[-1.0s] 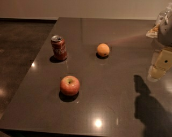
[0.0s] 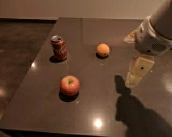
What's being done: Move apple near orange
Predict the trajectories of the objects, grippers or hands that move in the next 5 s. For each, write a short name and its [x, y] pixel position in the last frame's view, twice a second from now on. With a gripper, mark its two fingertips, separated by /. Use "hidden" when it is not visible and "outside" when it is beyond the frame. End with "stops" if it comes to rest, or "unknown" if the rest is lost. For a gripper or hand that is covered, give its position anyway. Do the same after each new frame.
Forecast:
red apple: [70, 86] [70, 86] [70, 86] [70, 86] [70, 86] [70, 86] [70, 86] [71, 83] [74, 79] [82, 70] [91, 64]
robot gripper: [129, 86]/[125, 40] [114, 91]/[111, 46] [100, 97]/[96, 52] [86, 102]/[83, 58] [77, 107]/[75, 62] [71, 107]/[70, 66] [67, 102]/[66, 70] [67, 95]/[67, 73] [70, 90]/[70, 68] [78, 81]/[79, 60] [87, 73]/[88, 54]

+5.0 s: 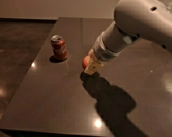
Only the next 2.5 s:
red apple: [91, 64] [98, 62] [104, 59] [109, 58] [110, 58] [110, 58]
robot gripper: [87, 73]/[88, 54] [94, 70]/[96, 52] [100, 67]/[103, 50] [104, 65]/[108, 49] stops

